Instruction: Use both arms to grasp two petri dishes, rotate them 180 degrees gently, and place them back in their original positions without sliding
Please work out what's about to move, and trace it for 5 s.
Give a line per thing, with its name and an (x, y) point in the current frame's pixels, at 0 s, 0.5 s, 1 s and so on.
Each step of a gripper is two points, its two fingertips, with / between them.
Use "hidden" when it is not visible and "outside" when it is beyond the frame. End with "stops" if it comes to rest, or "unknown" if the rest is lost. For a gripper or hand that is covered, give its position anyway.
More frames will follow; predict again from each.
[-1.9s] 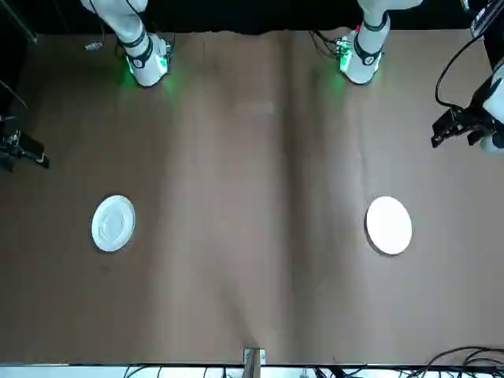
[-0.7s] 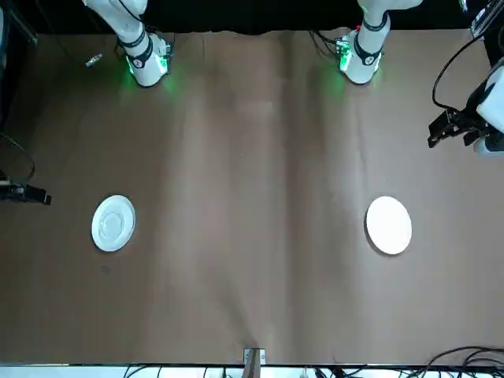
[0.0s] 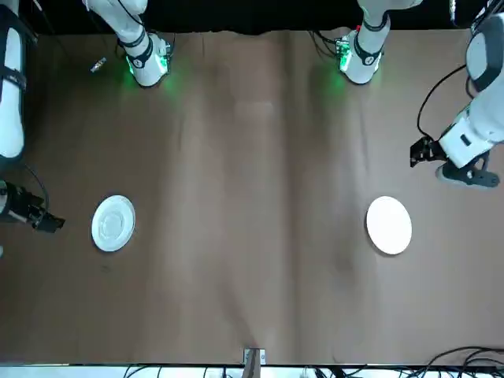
left gripper: (60, 229)/(65, 220) (75, 237)/(71, 207) (85, 245)/(83, 211) (92, 243)/(92, 216) (97, 242)/(100, 221) (105, 239)/(106, 223) (111, 239)/(112, 227) (111, 240)/(112, 228) (111, 241)/(112, 229) (113, 241)/(113, 229) (112, 239)/(113, 234)
right gripper: (412, 167)/(441, 169) (411, 175)/(438, 193) (415, 185)/(442, 215) (413, 193)/(429, 223) (401, 204)/(411, 231) (389, 212)/(394, 235) (386, 215)/(390, 230) (384, 214)/(388, 228) (383, 213)/(386, 225) (382, 211)/(386, 223) (382, 213)/(385, 218)

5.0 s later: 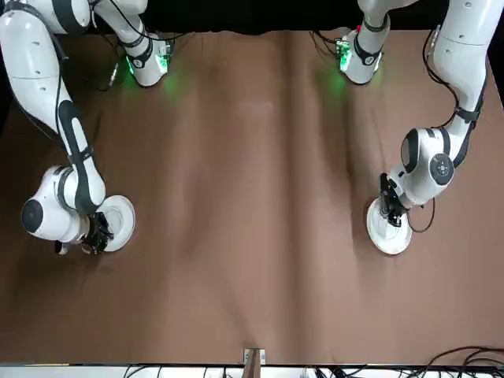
clear petri dish: (112, 222) (107, 223) (102, 225) (97, 226) (94, 220) (90, 224) (88, 227) stops
clear petri dish: (388, 225) (395, 225) (403, 226) (411, 226) (412, 220) (409, 218) (403, 222) (397, 227) (391, 228) stops
left gripper: (112, 239)/(113, 234) (109, 240)/(110, 235) (105, 241)/(107, 237) (102, 242)/(105, 237) (102, 235)/(105, 231) (98, 238)/(101, 232) (99, 237)/(101, 231) (100, 237)/(101, 230) (100, 234)/(101, 226) (100, 230)/(101, 222) (101, 229)/(100, 220)
right gripper: (382, 213)/(385, 218) (389, 212)/(392, 218) (395, 212)/(400, 218) (402, 211)/(407, 217) (402, 209)/(407, 216) (398, 212)/(403, 218) (393, 219)/(397, 226) (389, 228)/(392, 234) (385, 232)/(388, 238) (385, 233)/(388, 240) (387, 235)/(392, 247)

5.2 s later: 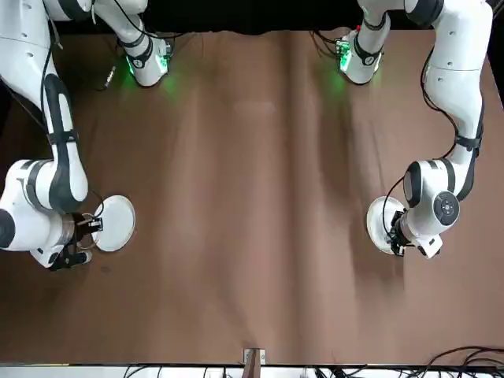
clear petri dish: (87, 232) (90, 230) (96, 228) (104, 226) (111, 225) stops
left gripper: (102, 228)/(101, 220) (103, 228)/(99, 214) (106, 226)/(100, 212) (110, 224)/(103, 212) (114, 222)/(106, 212) (115, 223)/(104, 210) (105, 218)/(93, 207) (93, 215)/(83, 207) (87, 220)/(81, 211) (70, 205)/(70, 197) (54, 182)/(56, 174)
right gripper: (387, 235)/(395, 251) (394, 229)/(393, 256) (395, 225)/(393, 252) (394, 222)/(393, 243) (392, 219)/(393, 234) (398, 211)/(400, 226) (410, 200)/(417, 203) (431, 171)/(452, 165) (456, 124)/(497, 124) (455, 112)/(499, 112) (450, 110)/(492, 109)

